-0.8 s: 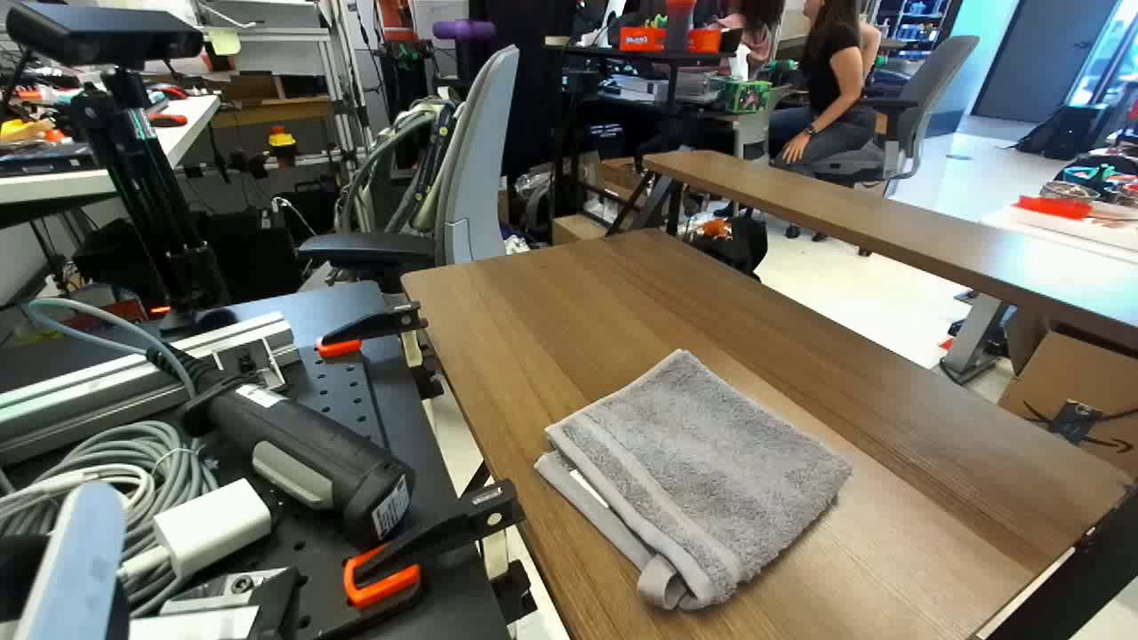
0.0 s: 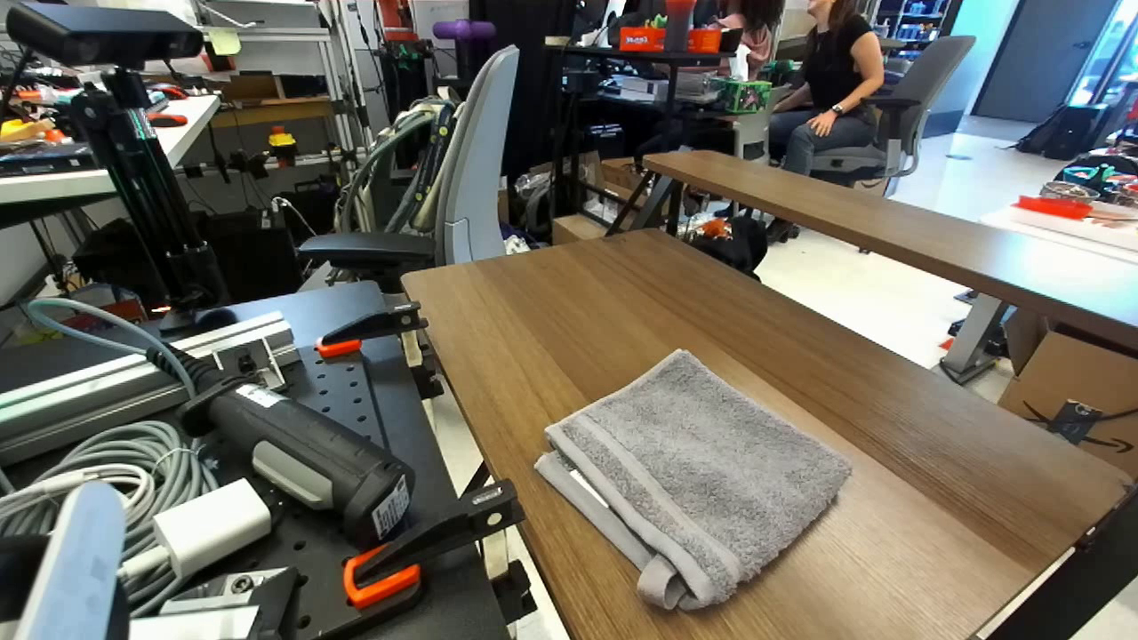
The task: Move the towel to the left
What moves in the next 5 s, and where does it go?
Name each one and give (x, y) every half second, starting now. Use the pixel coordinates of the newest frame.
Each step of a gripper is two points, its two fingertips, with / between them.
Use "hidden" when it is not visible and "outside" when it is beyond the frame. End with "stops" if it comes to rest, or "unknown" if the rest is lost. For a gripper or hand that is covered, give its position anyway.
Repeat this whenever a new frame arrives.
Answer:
gripper: outside outside outside outside outside outside (564, 25)/(563, 74) (630, 183)/(620, 195) (649, 372)/(648, 333) (683, 498)/(703, 420) (618, 542)/(673, 467)

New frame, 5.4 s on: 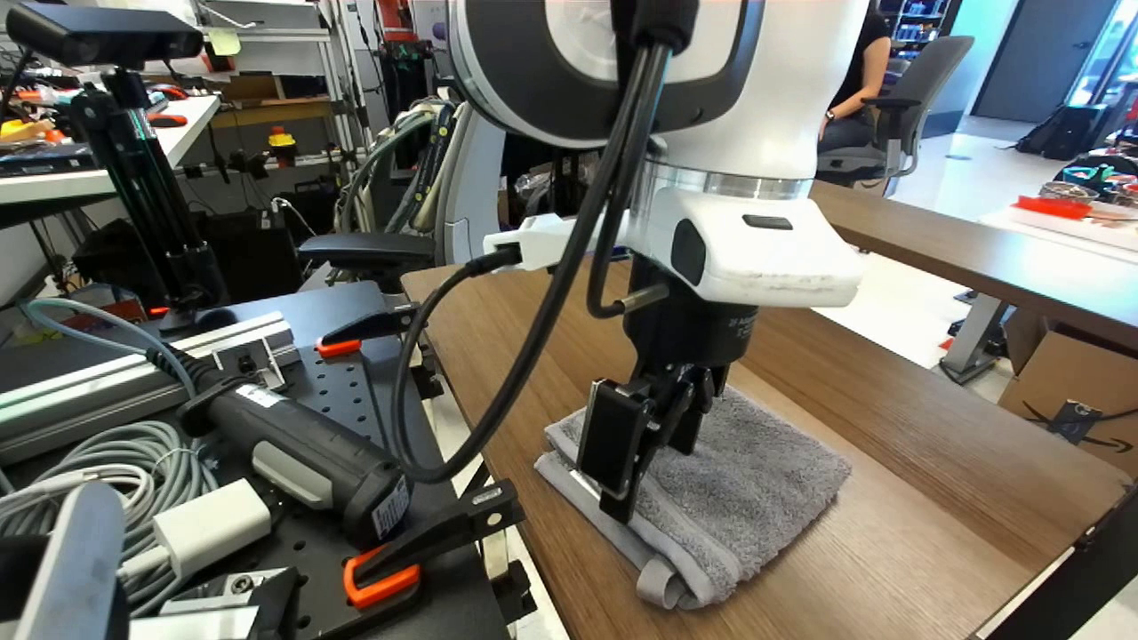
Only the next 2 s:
gray folded towel: (693, 476) (679, 452) (649, 411) (616, 361) (587, 318)
gripper: (617, 513)/(675, 452) (615, 485)/(665, 433) (595, 442)/(638, 400) (558, 388)/(596, 357) (547, 342)/(581, 316)

